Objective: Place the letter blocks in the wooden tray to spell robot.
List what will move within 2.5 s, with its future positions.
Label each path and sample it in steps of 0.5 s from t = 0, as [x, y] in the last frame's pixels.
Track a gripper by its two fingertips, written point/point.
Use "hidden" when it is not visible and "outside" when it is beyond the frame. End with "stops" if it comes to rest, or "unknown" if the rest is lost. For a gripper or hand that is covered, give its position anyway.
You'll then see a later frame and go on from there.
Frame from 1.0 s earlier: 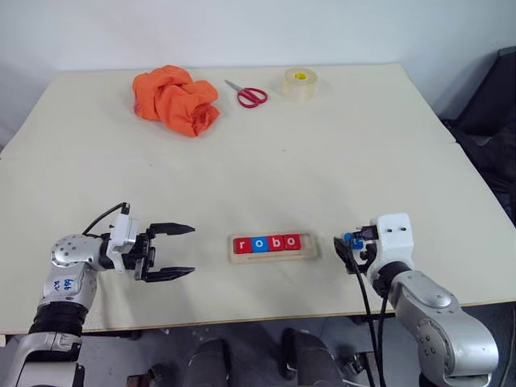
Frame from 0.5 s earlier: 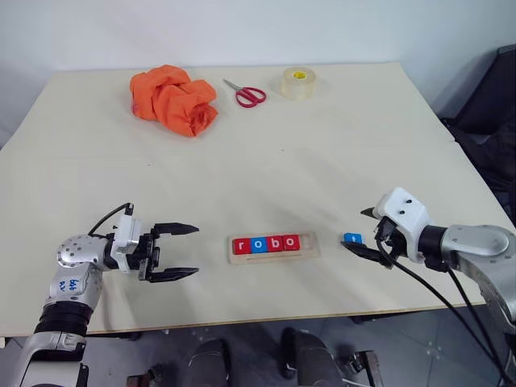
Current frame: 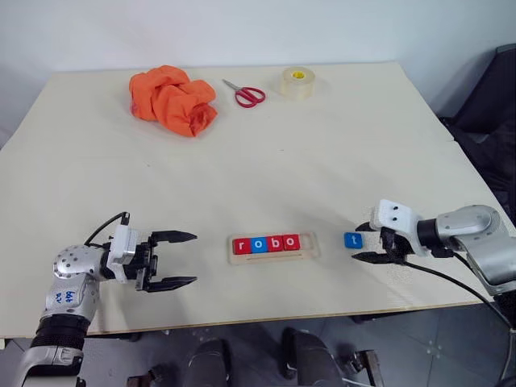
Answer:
blue letter t block: [353, 240] [333, 219] [312, 239] [300, 240] stops
left gripper: [198, 237]/[197, 278] [202, 235]/[202, 277] [204, 237]/[204, 280] [203, 240]/[204, 284] [197, 229]/[203, 270] [191, 217]/[202, 256]
right gripper: [355, 230]/[351, 256] [335, 211]/[331, 227] [313, 231]/[312, 248] [300, 231]/[301, 249] [320, 231]/[323, 260] [340, 230]/[346, 270]

